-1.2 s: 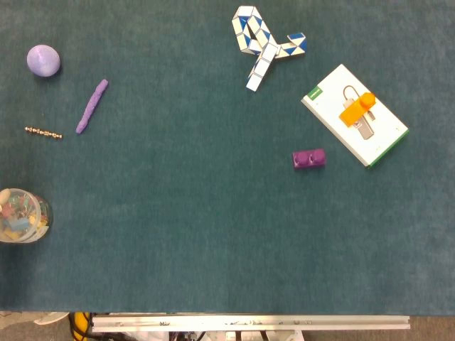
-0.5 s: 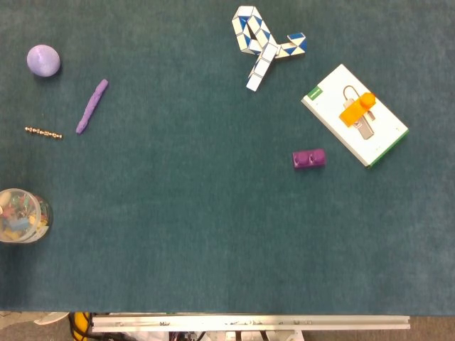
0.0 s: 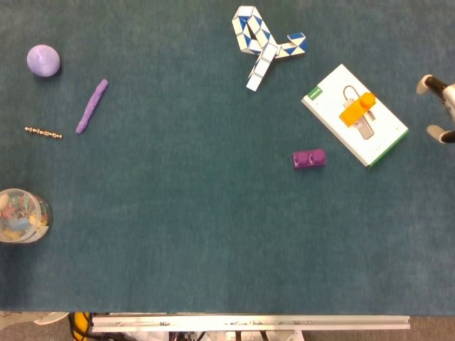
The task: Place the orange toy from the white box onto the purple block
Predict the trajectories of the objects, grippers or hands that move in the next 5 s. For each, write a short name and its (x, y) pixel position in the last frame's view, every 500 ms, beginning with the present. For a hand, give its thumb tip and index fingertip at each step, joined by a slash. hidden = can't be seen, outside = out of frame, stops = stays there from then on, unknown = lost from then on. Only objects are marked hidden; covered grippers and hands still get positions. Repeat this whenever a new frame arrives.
orange toy block: (358, 109) (358, 109) (358, 109) (358, 111) (356, 115) (349, 126) (342, 144) (335, 156) (325, 157) (316, 155) (315, 156)
robot hand: (429, 129)/(419, 91) (391, 118)/(377, 84) (375, 115)/(361, 84) (371, 116)/(360, 92) (370, 120)/(360, 101) (363, 134)/(353, 112) (355, 152)/(348, 129) (346, 164)/(341, 143) (335, 166)/(332, 145) (326, 164)/(325, 143) (324, 165)/(323, 144)

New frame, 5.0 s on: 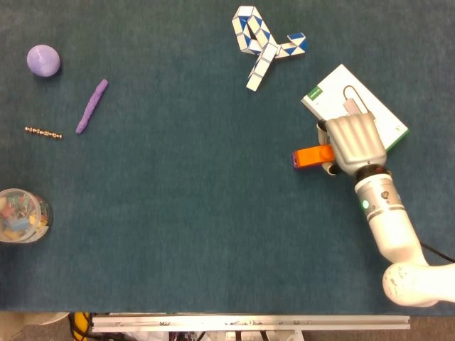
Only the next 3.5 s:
orange toy block: (315, 156) (311, 153) (309, 153) (308, 153) (307, 152) (307, 153) stops
robot hand: (324, 165)/(323, 144) (321, 161)/(319, 141) (318, 161)/(316, 140) (317, 161)/(315, 141) (316, 160)/(314, 139) (316, 161)/(313, 140) (314, 161)/(310, 142) (315, 159)/(308, 131)

